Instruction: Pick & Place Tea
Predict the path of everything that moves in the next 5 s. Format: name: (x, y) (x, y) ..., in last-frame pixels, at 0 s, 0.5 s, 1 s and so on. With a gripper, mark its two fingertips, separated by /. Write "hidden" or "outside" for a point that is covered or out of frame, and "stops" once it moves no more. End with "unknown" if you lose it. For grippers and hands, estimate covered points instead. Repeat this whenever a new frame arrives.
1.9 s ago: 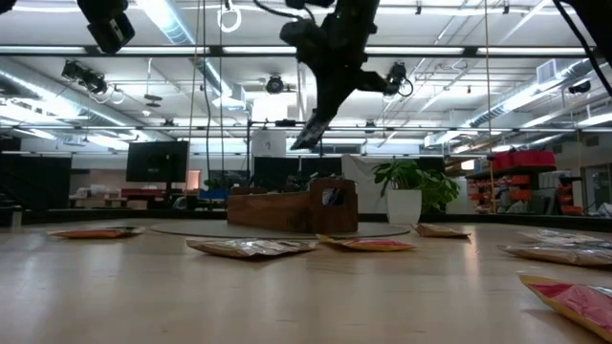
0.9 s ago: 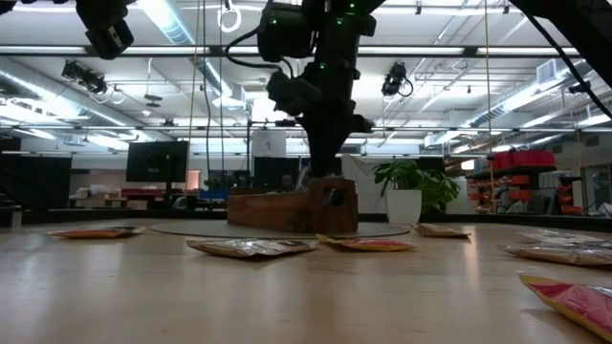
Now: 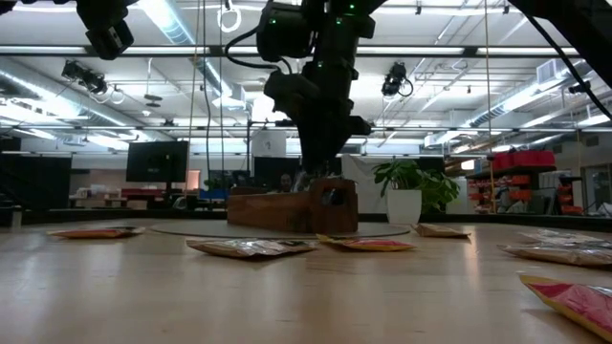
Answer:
robot's left gripper: outside outside outside outside (153, 0)/outside (152, 0)/outside (152, 4)/outside (155, 9)/outside (155, 11)/outside (154, 14)/outside (162, 23)/outside
robot's right gripper: (309, 171)/(319, 174) (281, 106)/(297, 119) (258, 25)/(273, 46) outside outside outside outside (452, 50)/(460, 69) (541, 138)/(546, 152) (560, 205)/(563, 211) (578, 232)/(577, 238)

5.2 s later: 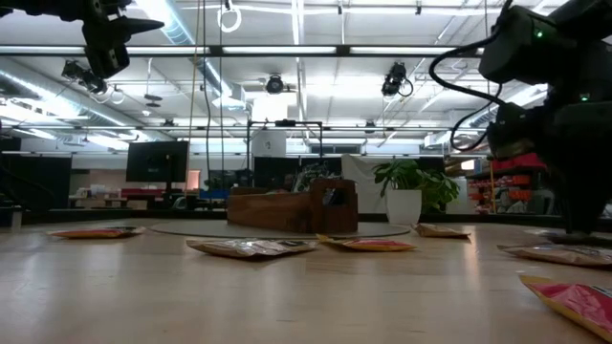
brown foil tea packet: (573, 239) (564, 233) (527, 190) (455, 81) (397, 9) hidden hidden hidden hidden hidden hidden
robot's left gripper: (164, 26)/outside (167, 37)/(163, 0) (168, 37)/(163, 1) (168, 37)/(164, 2) (200, 38)/(192, 2) outside outside outside outside outside outside
robot's right gripper: (585, 241)/(579, 246) (575, 253)/(573, 253) (543, 225)/(543, 225) (451, 91)/(451, 91) (407, 1)/(407, 1) outside outside outside outside outside outside/(399, 6)

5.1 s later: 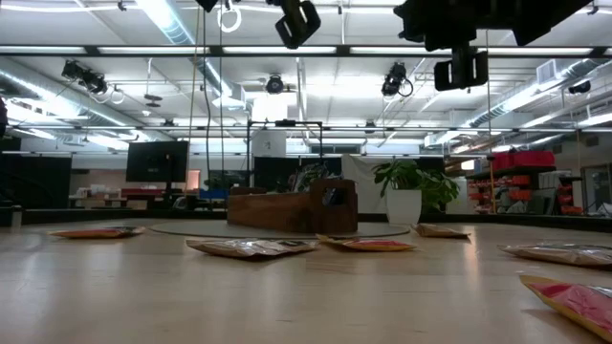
brown foil tea packet: hidden hidden hidden (316, 1) (322, 2) (320, 4) (367, 31) (369, 36) (328, 66) (297, 103) (294, 137)
robot's left gripper: outside outside outside outside outside (321, 1)/outside outside outside outside outside outside
robot's right gripper: outside/(397, 9) outside/(384, 19) outside/(365, 27) outside/(353, 26) outside/(354, 6) outside (394, 14)/(394, 14) (392, 25)/(392, 25) (338, 51)/(338, 51) (301, 97)/(301, 97) (295, 139)/(295, 139)

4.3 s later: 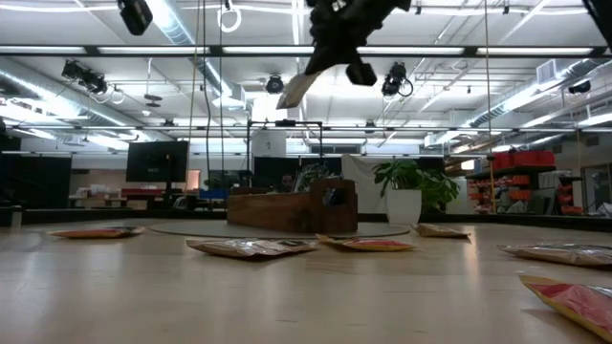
brown foil tea packet: (298, 89) (295, 123) (292, 157) (292, 179) (299, 186) stops
robot's right gripper: (307, 75)/(307, 75) (296, 130)/(296, 130) (297, 152)/(297, 152) (300, 163)/(300, 163) (307, 176)/(307, 176) (306, 175)/(306, 175) (305, 175)/(316, 180) (310, 145)/(321, 154) (304, 67)/(307, 89) outside/(272, 16) outside

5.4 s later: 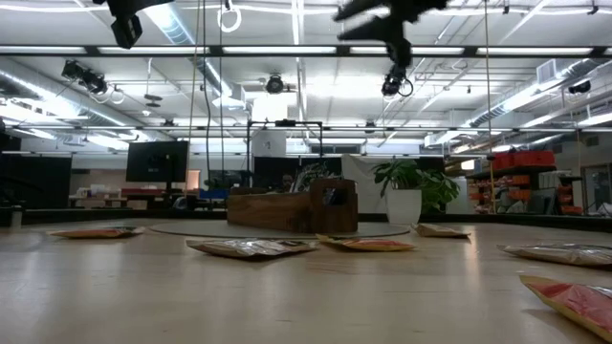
tan tea packet: (441, 231) (441, 231) (441, 231) (441, 231) (441, 231) (443, 231) (447, 229) (409, 163) (381, 122) (353, 80) (331, 47)
robot's left gripper: (177, 1)/outside (176, 3)/outside (174, 10)/outside (173, 14)/(172, 4) (174, 17)/(173, 7) (174, 18)/(174, 8) (174, 18)/(174, 8) (174, 18)/(174, 8) (188, 24)/(188, 14) (231, 42)/(233, 29) (274, 57)/(277, 31)
robot's right gripper: (336, 22)/(340, 39) (437, 145)/(443, 156) (446, 181)/(453, 191) (447, 225)/(454, 232) (449, 240)/(451, 240) (457, 245)/(458, 245) (447, 228)/(447, 228) (411, 154)/(411, 154) (358, 64)/(358, 64) (346, 49)/(346, 49) (342, 45)/(342, 45)

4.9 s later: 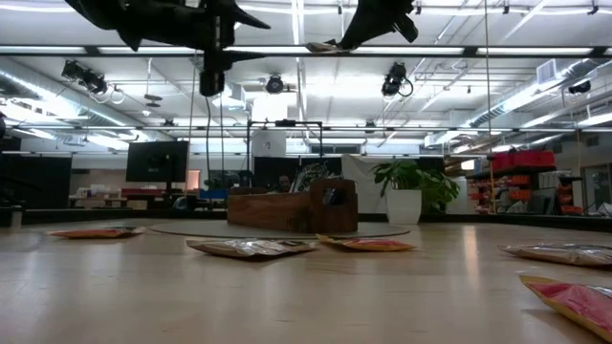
tan tea packet: (331, 47) (329, 46) (327, 44) (329, 41) (330, 38) (331, 34) (328, 27) (327, 21) (327, 21) (324, 33) (320, 46)
robot's left gripper: (267, 56)/(270, 30) (301, 55)/(304, 29) (308, 65)/(312, 42) (310, 50)/(310, 49) (308, 47)/(308, 47) (307, 40)/(307, 40) (307, 30)/(307, 30) (307, 30)/(307, 30) (304, 36)/(304, 29) (271, 35)/(271, 25) (237, 2)/outside
robot's right gripper: (342, 46)/(342, 46) (340, 44)/(340, 44) (339, 43)/(339, 43) (337, 42)/(337, 42) (343, 17)/(347, 24) outside/(356, 24) (336, 7)/(345, 41) (337, 7)/(339, 21) (339, 13)/(339, 14) (340, 25)/(340, 25) (321, 45)/(321, 45)

